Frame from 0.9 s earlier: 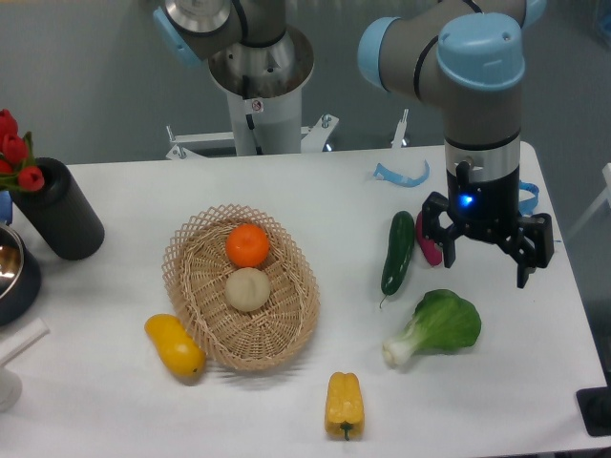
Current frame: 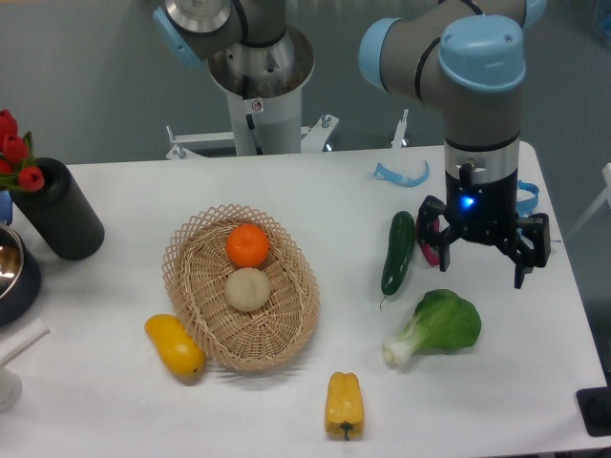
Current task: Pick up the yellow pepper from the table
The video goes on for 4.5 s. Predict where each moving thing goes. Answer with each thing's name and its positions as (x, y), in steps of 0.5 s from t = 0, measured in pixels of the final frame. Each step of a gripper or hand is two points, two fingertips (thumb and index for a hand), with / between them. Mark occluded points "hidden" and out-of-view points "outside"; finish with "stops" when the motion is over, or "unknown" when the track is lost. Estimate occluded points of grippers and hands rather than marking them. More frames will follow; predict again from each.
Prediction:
yellow pepper: (345, 406) (345, 406) (345, 406) (345, 406) (345, 406) (345, 406) (345, 406) (350, 404) (377, 390) (420, 365)
wicker basket: (241, 287) (241, 287) (241, 287) (241, 287) (241, 287) (230, 301) (207, 341) (202, 346) stops
orange: (247, 245) (247, 245) (247, 245) (247, 245) (247, 245) (249, 259) (240, 302) (236, 307) stops
round beige bun: (247, 289) (247, 289) (247, 289) (247, 289) (247, 289) (236, 302) (215, 343) (211, 348) stops
yellow mango: (175, 345) (175, 345) (175, 345) (175, 345) (175, 345) (158, 353) (119, 364) (115, 366) stops
human hand: outside outside outside (200, 446)/(213, 394) (195, 418)/(212, 364) (168, 437)/(175, 380) (124, 456)/(130, 417) outside outside outside
gripper: (516, 283)/(449, 266) (480, 306)/(412, 303) (444, 346)/(381, 349) (415, 380)/(355, 379) (387, 393)/(330, 390) (379, 397)/(324, 394) (375, 403)/(321, 399) (364, 405)/(330, 403) (369, 398)/(358, 397) (436, 358)/(424, 354)

